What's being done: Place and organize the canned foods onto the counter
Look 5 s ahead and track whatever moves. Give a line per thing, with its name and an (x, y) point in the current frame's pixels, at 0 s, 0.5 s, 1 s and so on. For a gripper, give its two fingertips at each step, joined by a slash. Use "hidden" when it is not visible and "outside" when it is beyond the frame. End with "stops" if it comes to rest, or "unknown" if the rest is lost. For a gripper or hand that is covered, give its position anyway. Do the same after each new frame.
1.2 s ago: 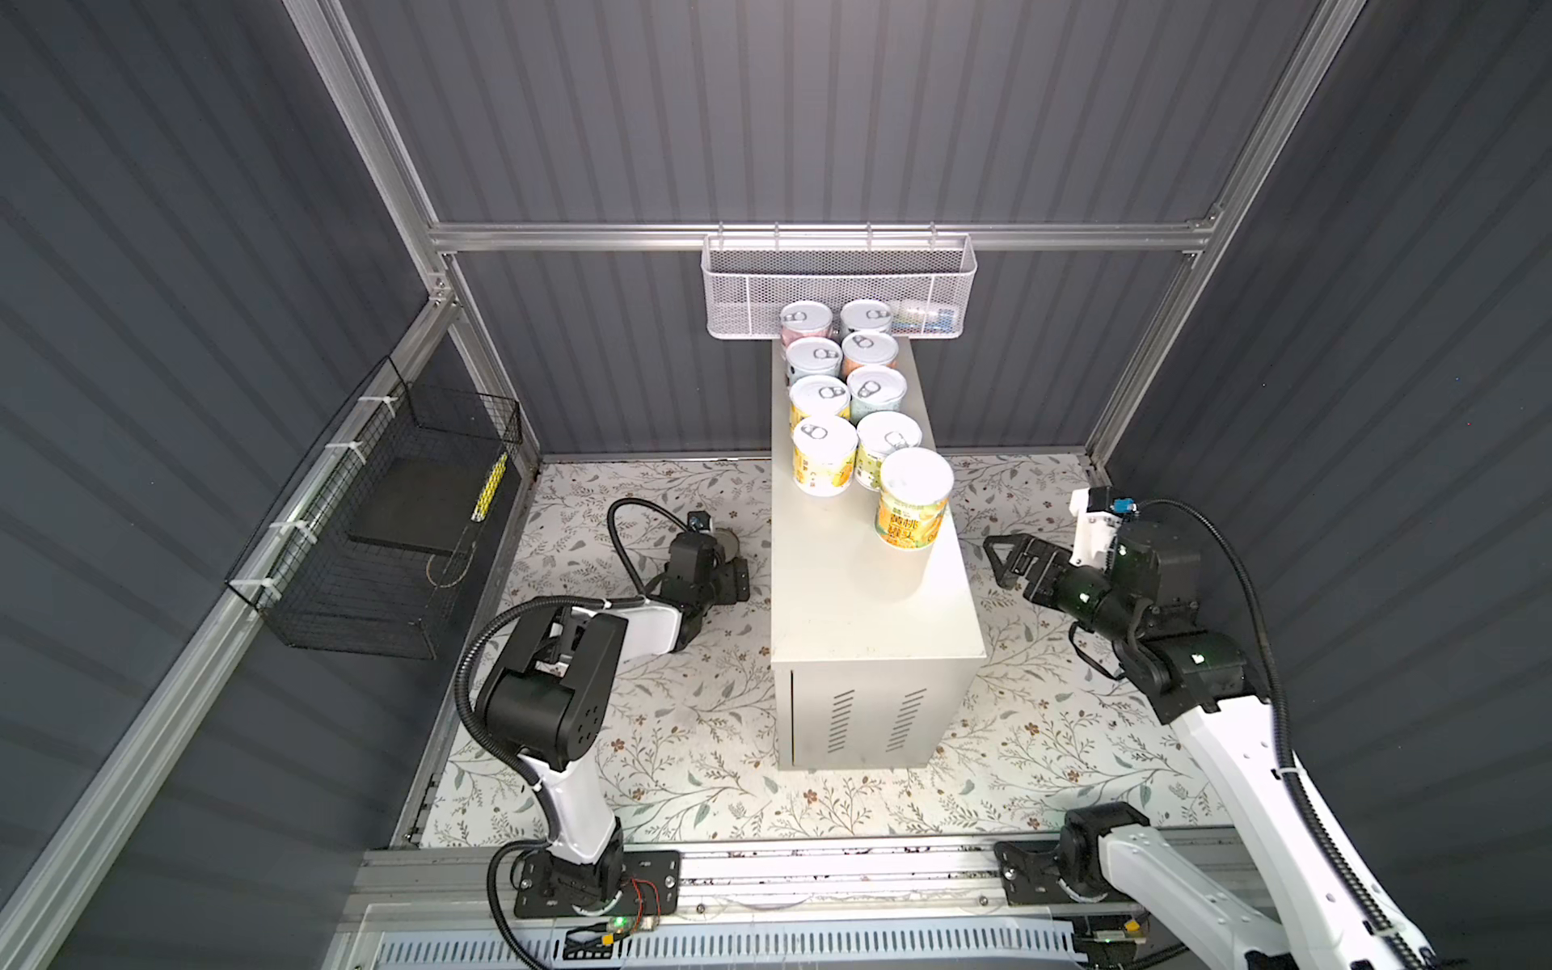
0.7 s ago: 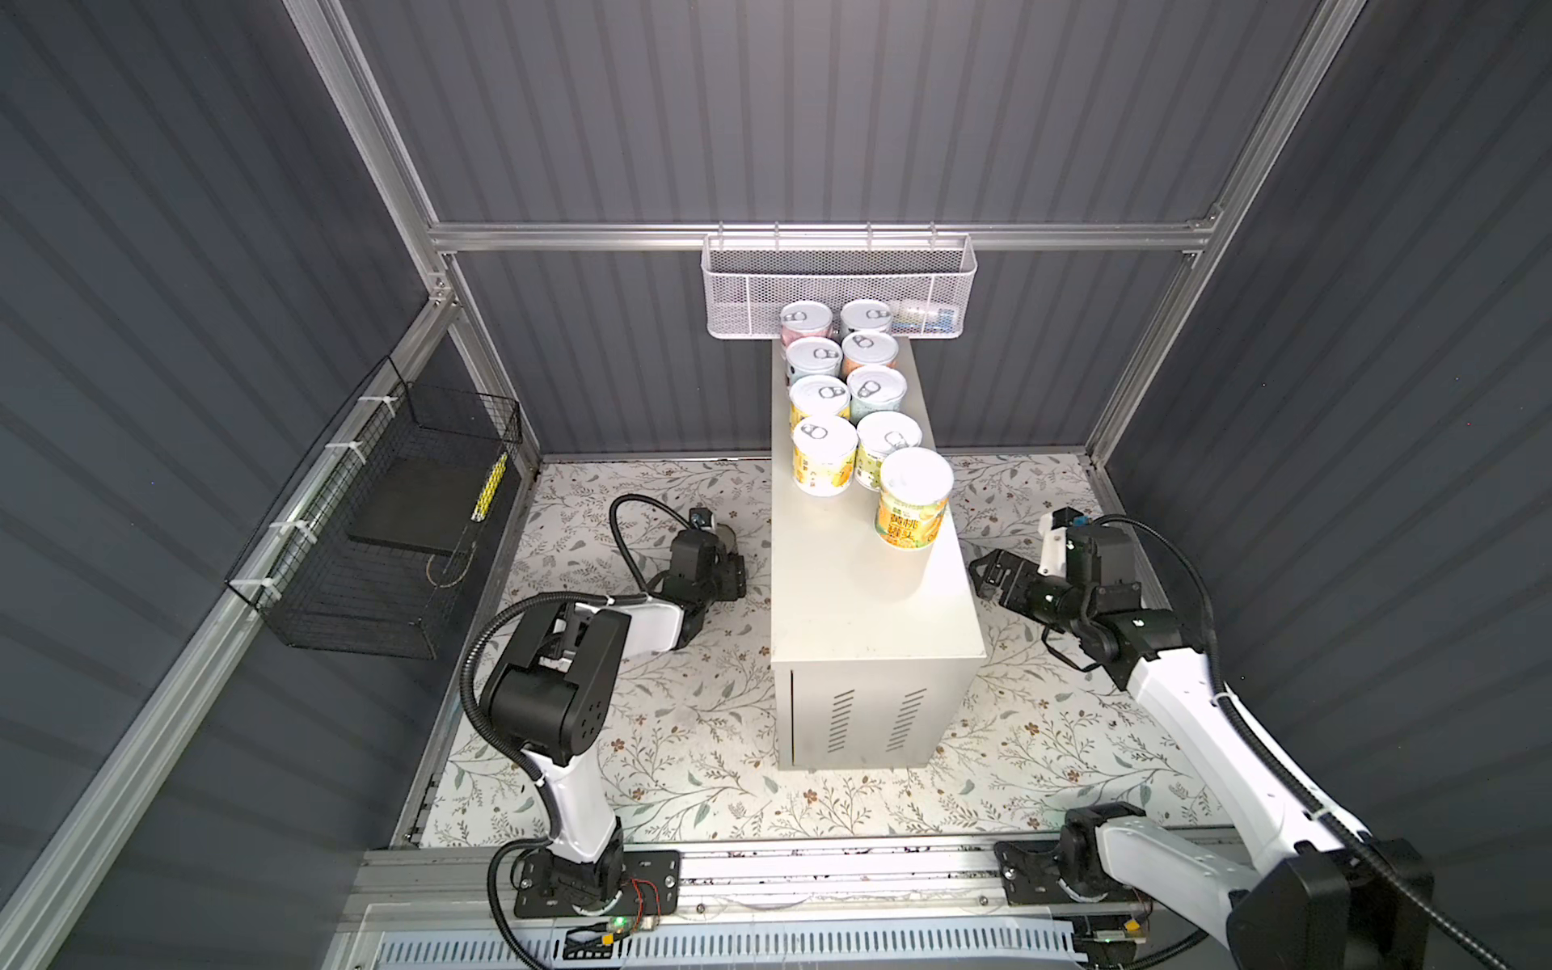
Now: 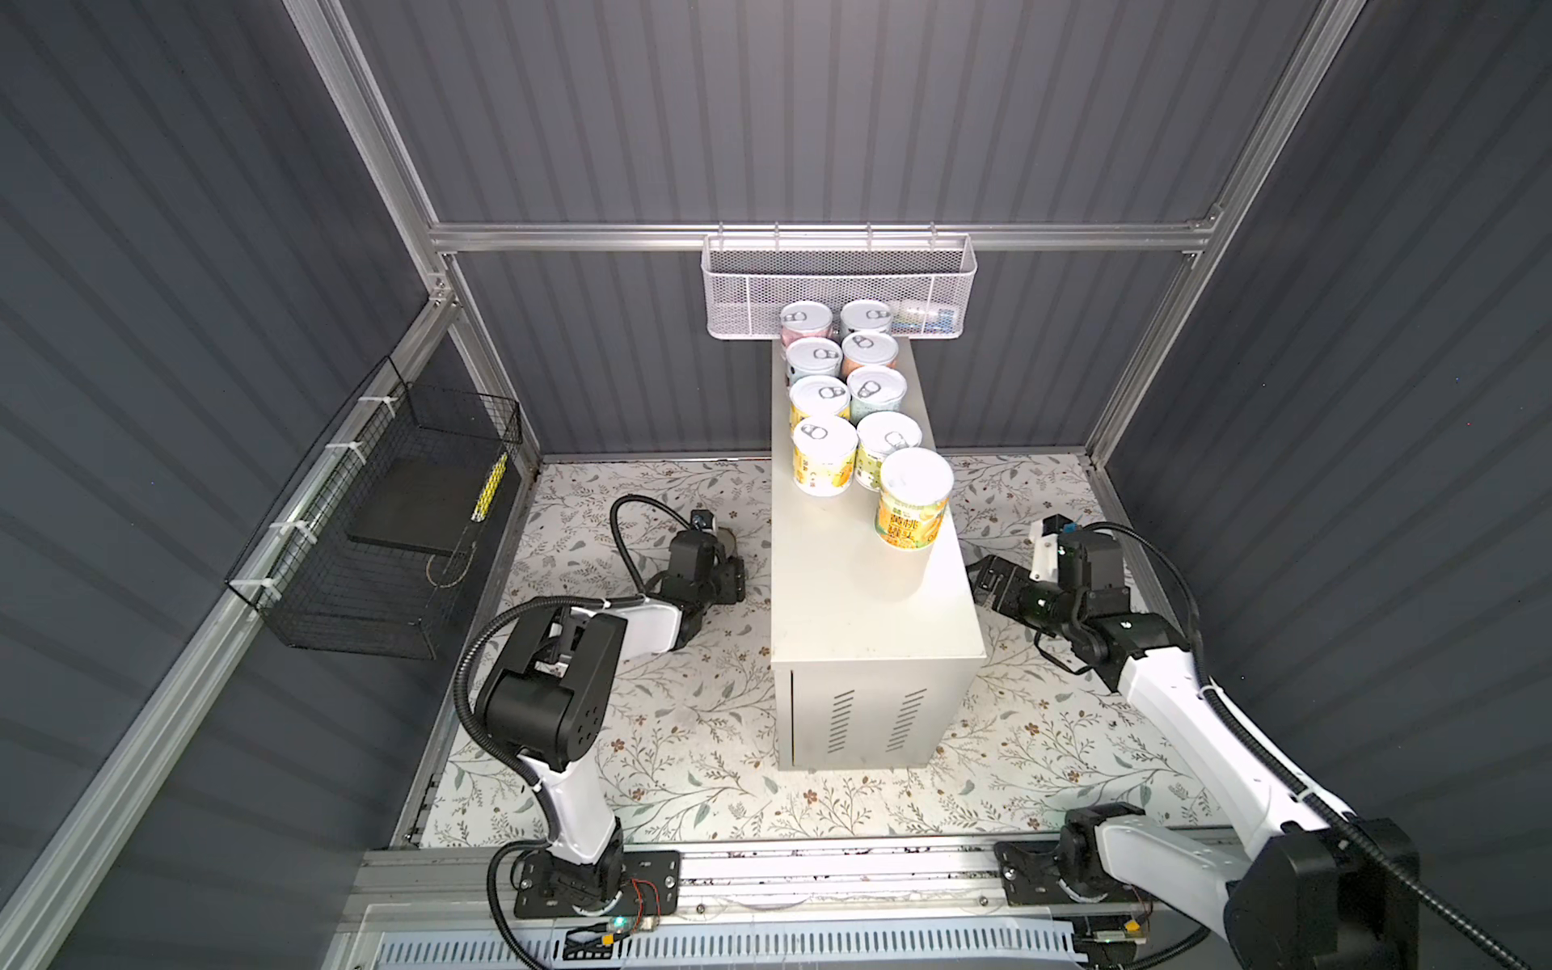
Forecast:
dark blue tomato can: (720, 558) (708, 584) (694, 586) (720, 496) (795, 497) (830, 505) (841, 502) stops
robot's left gripper: (701, 567)/(740, 567) (691, 594)/(731, 594) (676, 594)/(720, 595) (667, 492)/(720, 493) (764, 502)/(820, 524) (797, 507)/(852, 537) (808, 497)/(863, 526) (804, 490)/(858, 516) (802, 485)/(855, 509) (809, 481)/(879, 514) (778, 488)/(850, 528)
robot's right gripper: (965, 566)/(1012, 584) (968, 570)/(1015, 587) (966, 574)/(1013, 591) (968, 570)/(1013, 587) (971, 565)/(1016, 581) (973, 561)/(1019, 577) (974, 559)/(1019, 575) (973, 560)/(1019, 575) (973, 558)/(1020, 573) (975, 550)/(1022, 564) (1000, 512)/(1053, 522)

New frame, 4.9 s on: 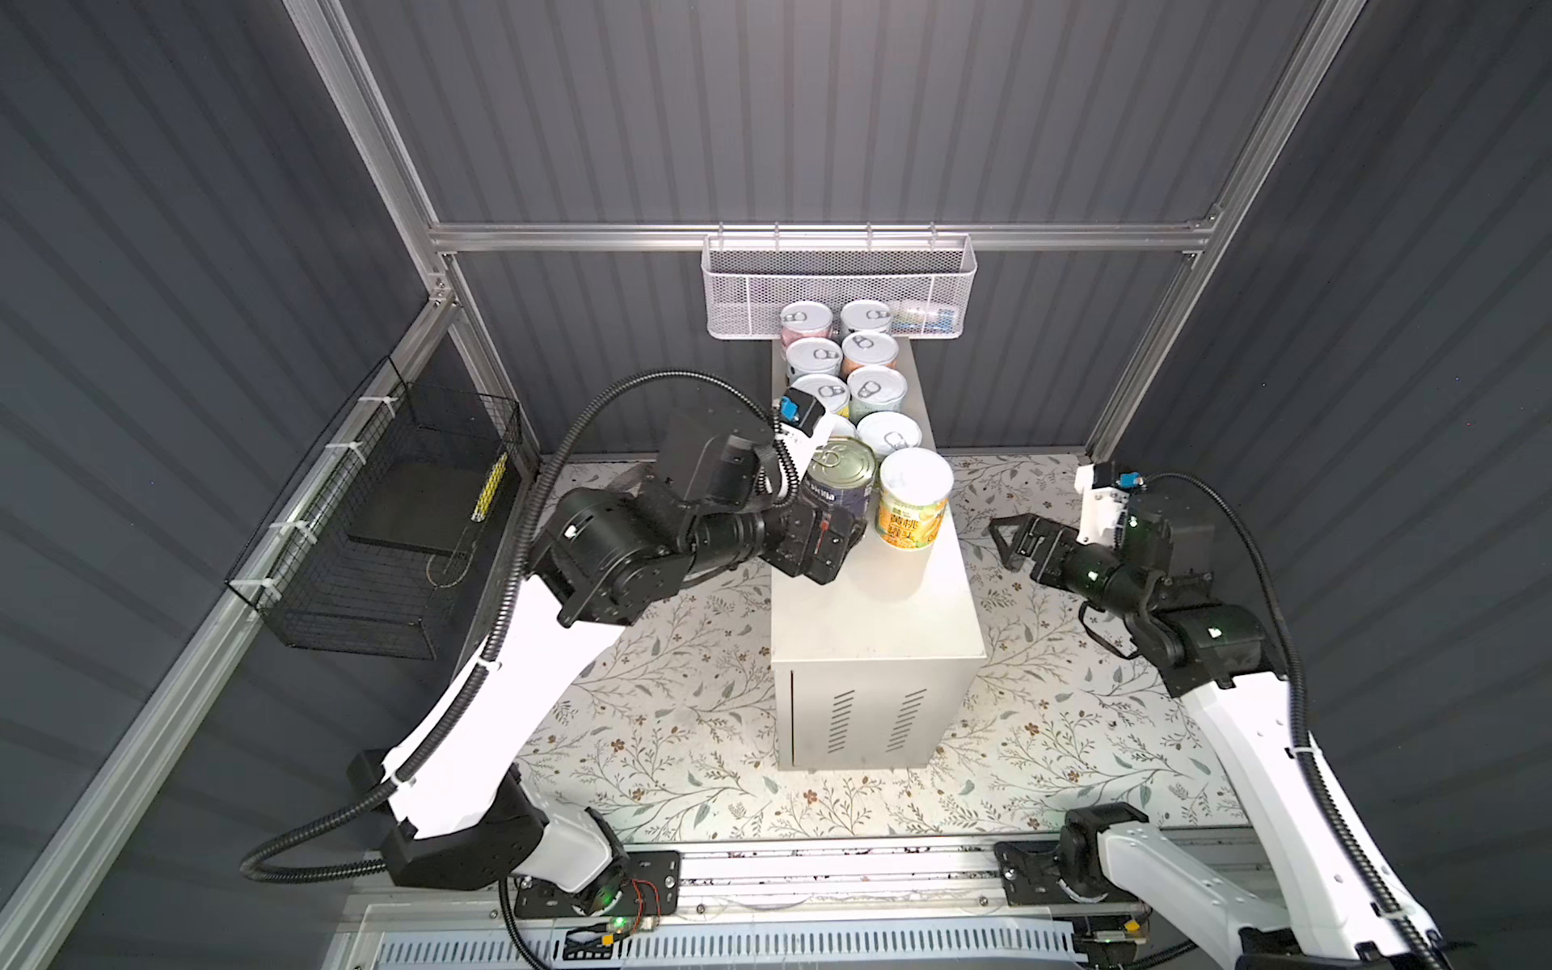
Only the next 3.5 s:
robot's left gripper: (792, 490)/(863, 528) (688, 499)/(769, 534) (667, 512)/(749, 537) (657, 519)/(735, 534) (608, 569)/(672, 556) (564, 633)/(622, 614) (589, 603)/(645, 593) (598, 586)/(654, 580)
robot's right gripper: (993, 521)/(1045, 533) (980, 507)/(1031, 507) (935, 507)/(985, 501) (981, 499)/(1042, 497) (1008, 562)/(1070, 575) (1024, 586)/(1087, 597) (1019, 584)/(1080, 592) (1021, 565)/(1080, 571)

